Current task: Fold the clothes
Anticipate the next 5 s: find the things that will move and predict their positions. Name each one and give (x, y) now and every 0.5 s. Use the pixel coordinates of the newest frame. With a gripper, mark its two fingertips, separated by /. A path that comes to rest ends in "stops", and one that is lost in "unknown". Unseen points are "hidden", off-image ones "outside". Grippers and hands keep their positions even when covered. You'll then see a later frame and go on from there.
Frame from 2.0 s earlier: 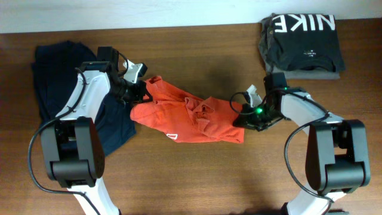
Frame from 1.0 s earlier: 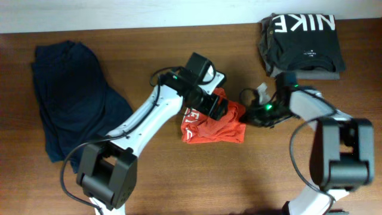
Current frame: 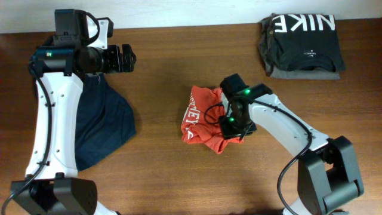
red shirt with white lettering: (213, 119) (214, 120) (216, 118) (217, 117) (217, 118) (210, 112) (233, 29) (289, 6) (312, 29) (310, 32) (312, 33)
robot's left gripper: (104, 61)/(135, 58) (100, 63)/(131, 60) (99, 63)/(130, 60) (99, 63)/(130, 60) (99, 63)/(130, 61) (99, 64)/(130, 61) (99, 64)/(130, 61) (96, 63)/(128, 61) (98, 61)/(129, 59) (101, 58)/(131, 56) (101, 56)/(130, 54)
robot's right gripper: (223, 136)/(234, 134) (225, 111)/(237, 110) (229, 97)/(230, 97) (241, 107)/(262, 110) (228, 114)/(244, 113) (224, 104)/(225, 104) (249, 20)/(250, 20) outside (316, 26)/(317, 27) (310, 27)/(325, 45) (345, 7)/(346, 7)

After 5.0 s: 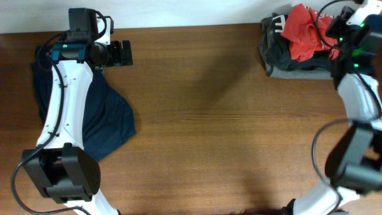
robot's left gripper: (101, 56)/(130, 54) (105, 62)/(133, 59) (107, 63)/(134, 61) (107, 63)/(134, 61) (107, 64)/(135, 61) (107, 64)/(134, 61) (106, 64)/(134, 61) stops
robot's right gripper: (345, 7)/(346, 7) (320, 31)/(320, 31) (319, 25)/(333, 29) outside (282, 30)/(317, 19) (291, 72)/(333, 62) (272, 122)/(305, 117) (268, 132)/(299, 128) stops

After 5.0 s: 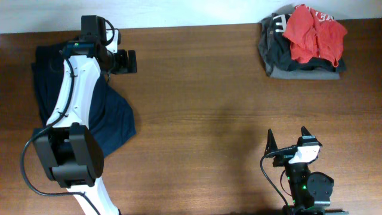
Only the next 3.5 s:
robot's left gripper: (108, 66)/(136, 64) (91, 40)/(124, 39) (84, 106)/(119, 105) (93, 133)/(126, 131) (95, 137)/(127, 136) stops

